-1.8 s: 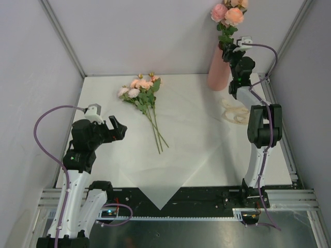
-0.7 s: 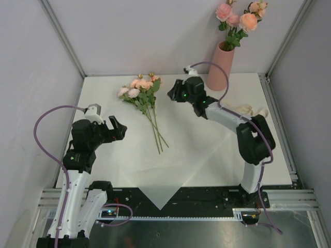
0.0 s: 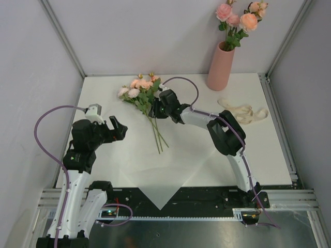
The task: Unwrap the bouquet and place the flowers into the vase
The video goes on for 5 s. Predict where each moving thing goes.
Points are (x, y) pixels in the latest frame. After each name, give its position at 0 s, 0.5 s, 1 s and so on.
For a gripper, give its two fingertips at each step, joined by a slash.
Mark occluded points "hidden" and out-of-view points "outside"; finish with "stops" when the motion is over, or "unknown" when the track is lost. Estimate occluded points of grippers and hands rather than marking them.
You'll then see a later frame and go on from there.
peach double-bloom rose stem: (148, 104) (148, 104) (148, 100) (148, 97) (148, 96) (150, 100) (150, 103) (150, 105) (149, 106) (157, 87) (186, 49)
pale pink rose stem: (141, 110) (141, 110) (143, 109) (145, 107) (147, 107) (147, 109) (146, 110) (146, 111) (147, 114) (150, 120) (152, 120)
robot's left gripper: (110, 129)/(126, 127) (110, 129)/(126, 127) (110, 129)/(126, 127) (110, 129)/(126, 127) (110, 129)/(126, 127) (110, 129)/(126, 127) (116, 129)/(131, 125) (134, 122)/(142, 115) (145, 124)/(151, 118) (146, 122)/(153, 115) (133, 112)/(146, 108)
robot's right gripper: (149, 115)/(154, 115) (150, 119)/(154, 119) (151, 120)/(151, 120) (150, 111)/(150, 111) (151, 112)/(151, 112) (152, 113)/(152, 113) (152, 113)/(152, 113) (151, 118)/(151, 118) (151, 117)/(151, 117) (158, 104)/(158, 104) (188, 72)/(188, 72)

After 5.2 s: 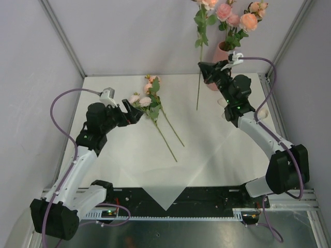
peach double-bloom rose stem: (203, 35) (232, 18) (232, 22) (232, 26) (231, 31) (230, 34) stops
robot's left gripper: (129, 114)/(143, 111) (120, 116)/(135, 114) (114, 116)/(130, 113) (115, 117)/(130, 113) (114, 117)/(129, 113) (116, 117)/(130, 114) (115, 117)/(130, 114) stops
robot's right gripper: (201, 62)/(201, 62) (231, 39)/(231, 39) (241, 7)/(241, 7) (236, 14)/(236, 14) (227, 40)/(232, 39) (222, 42)/(229, 43) (177, 88)/(182, 89) (156, 120)/(161, 120) (155, 124)/(160, 124) (155, 128)/(158, 127) (156, 126)/(156, 126)

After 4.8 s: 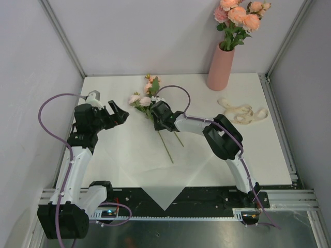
pale pink rose stem: (151, 120) (152, 112) (160, 68) (209, 28) (238, 10) (244, 11) (237, 23) (225, 36) (218, 42) stops
robot's right gripper: (155, 127)/(156, 126) (155, 120)/(155, 120) (161, 84)/(161, 84) (209, 45)/(209, 45) (231, 19)/(231, 19) (246, 5)/(246, 5) (237, 21)/(237, 21) (224, 46)/(231, 46) (210, 56)/(221, 56) (180, 94)/(186, 94) (163, 111)/(168, 111)

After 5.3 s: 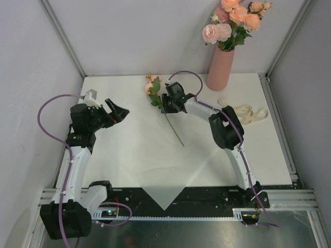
leafy peach rose stem: (160, 104) (160, 104) (161, 104) (161, 88) (169, 62) (200, 25) (233, 10) (238, 7) (236, 12) (235, 24) (235, 33)
robot's right gripper: (162, 112)/(167, 112) (163, 111)/(167, 111) (165, 112)/(166, 111) (166, 105)/(166, 105) (170, 74)/(170, 74) (206, 37)/(206, 37) (236, 23)/(236, 23) (239, 11)/(239, 11) (236, 21)/(236, 21) (232, 34)/(232, 34) (225, 52)/(229, 52)

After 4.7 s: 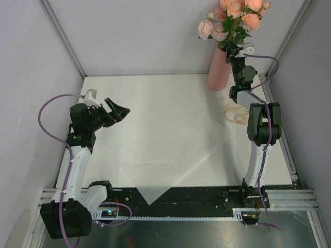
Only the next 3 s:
leafy peach rose stem: (234, 28) (235, 36) (233, 42) stops
robot's left gripper: (117, 115)/(129, 109) (117, 115)/(129, 109) (117, 115)/(129, 110) (117, 115)/(129, 110) (117, 115)/(129, 109) (119, 115)/(131, 111) (134, 113)/(148, 117)
robot's right gripper: (229, 42)/(229, 42) (225, 55)/(233, 55) (230, 44)/(240, 45) (233, 32)/(241, 33) (231, 47)/(240, 48) (225, 76)/(242, 80) (213, 117)/(229, 118)

